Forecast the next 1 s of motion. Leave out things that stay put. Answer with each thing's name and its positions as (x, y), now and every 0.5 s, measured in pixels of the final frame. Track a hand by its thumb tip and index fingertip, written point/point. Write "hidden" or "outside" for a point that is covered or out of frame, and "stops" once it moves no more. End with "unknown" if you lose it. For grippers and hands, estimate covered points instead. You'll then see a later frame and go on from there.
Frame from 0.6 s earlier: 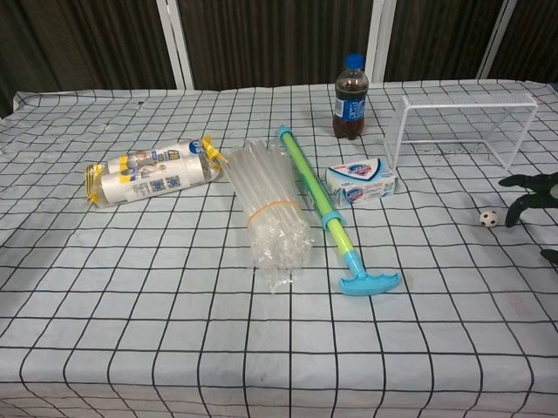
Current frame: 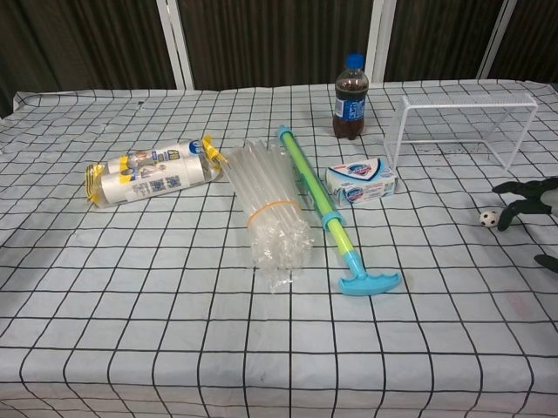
small black and white soccer ball: (489, 219) (418, 163) (397, 149)
black five-fingered robot hand: (535, 258)/(500, 229) (532, 176)/(503, 111) outside

